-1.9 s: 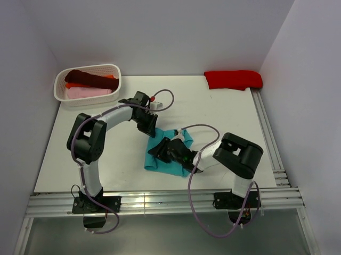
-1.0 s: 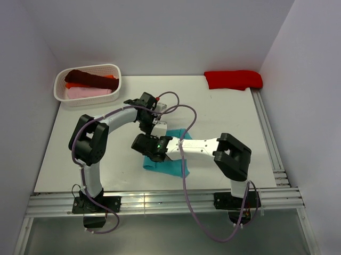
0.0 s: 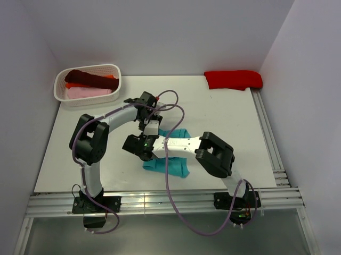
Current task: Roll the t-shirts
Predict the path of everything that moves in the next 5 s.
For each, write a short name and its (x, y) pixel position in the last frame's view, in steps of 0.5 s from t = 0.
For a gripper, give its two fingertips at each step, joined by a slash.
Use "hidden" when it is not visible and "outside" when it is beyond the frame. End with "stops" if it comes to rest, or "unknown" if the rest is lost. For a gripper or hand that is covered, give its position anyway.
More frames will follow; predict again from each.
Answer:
teal t-shirt: (167, 152) (167, 152) (167, 152) (166, 153) (161, 153) stops
robot's left gripper: (151, 135)/(156, 137) (149, 134)/(157, 137) (145, 126)/(153, 128) (139, 121)/(148, 122) (134, 121)/(142, 121) (131, 128)/(140, 129) (137, 136)/(145, 138) (145, 137)/(146, 137) stops
robot's right gripper: (148, 147)/(154, 148) (148, 148)/(155, 149) (147, 149)/(155, 150) (150, 150)/(155, 150) (148, 150)/(150, 150) (141, 152)/(143, 152) (143, 152)/(144, 153) (143, 151)/(146, 153) (141, 152)/(150, 154) (138, 154)/(147, 154) (141, 158)/(148, 157)

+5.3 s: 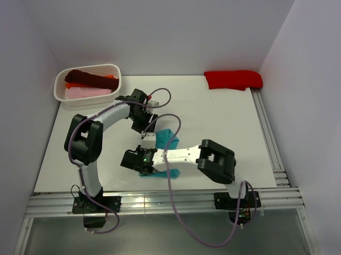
teal t-shirt: (159, 154) (159, 154) (157, 153) (151, 147) stops
robot's left gripper: (144, 134)/(153, 137) (141, 126)/(150, 128) (141, 139)/(149, 141) (140, 133)/(143, 133) (141, 132)/(143, 133) (141, 132)/(144, 133) (142, 132)/(144, 133) (141, 132)/(145, 133) (139, 122)/(149, 124) (139, 128)/(148, 129) (144, 133)/(148, 133)
robot's right gripper: (144, 160)/(149, 160) (147, 160)/(150, 162) (145, 158)/(146, 160) (137, 149)/(143, 151) (139, 148)/(149, 149) (137, 148)/(146, 147) (132, 149)/(141, 148) (139, 153)/(144, 152) (144, 154)/(148, 154) stops

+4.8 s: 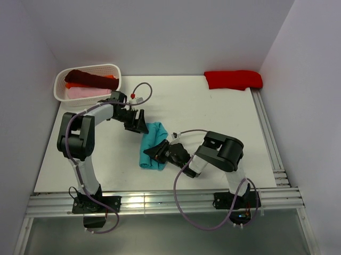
robot's left gripper: (141, 132)/(148, 132) (146, 134)/(147, 134) (146, 133)/(147, 134) (146, 133)/(147, 134) (145, 133)/(149, 134) (145, 126)/(155, 129) (142, 124)/(152, 126) (146, 135)/(153, 136) (147, 136)/(155, 139) (146, 138)/(152, 139) (147, 138)/(153, 139)
robot's right gripper: (144, 152)/(146, 153) (144, 150)/(149, 154) (145, 149)/(153, 151) (139, 145)/(146, 145) (140, 148)/(148, 148) (145, 150)/(152, 150) (151, 149)/(156, 151) (152, 150)/(156, 151) (148, 150)/(151, 152) (147, 148)/(152, 152) (143, 145)/(151, 148)

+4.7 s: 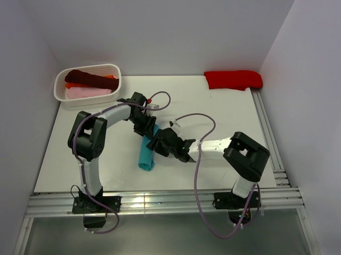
teal t-shirt: (149, 147) (149, 147) (149, 147) (149, 147) (149, 145) (148, 133) (129, 99) (113, 75) (104, 78) (97, 82) (91, 85)
robot's left gripper: (147, 138)/(152, 139) (147, 137)/(153, 139) (143, 136)/(153, 139) (143, 139)/(152, 141) (151, 142)/(151, 142) (151, 125)/(152, 125) (137, 77)/(138, 77) (106, 71)/(107, 70) (99, 77)/(100, 76) (92, 82)/(93, 81) (85, 87)/(86, 86)
robot's right gripper: (147, 146)/(155, 149) (144, 149)/(150, 150) (146, 150)/(149, 151) (146, 151)/(149, 151) (146, 150)/(149, 151) (152, 134)/(163, 138) (170, 128)/(181, 133) (169, 132)/(180, 136) (167, 134)/(178, 139) stops

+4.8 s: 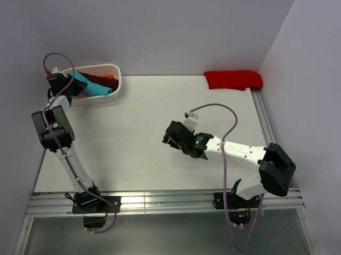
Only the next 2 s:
robot's left gripper: (85, 86)/(86, 84) (85, 89)/(86, 87) (84, 91)/(88, 85) (82, 93)/(88, 85) (77, 96)/(84, 85)

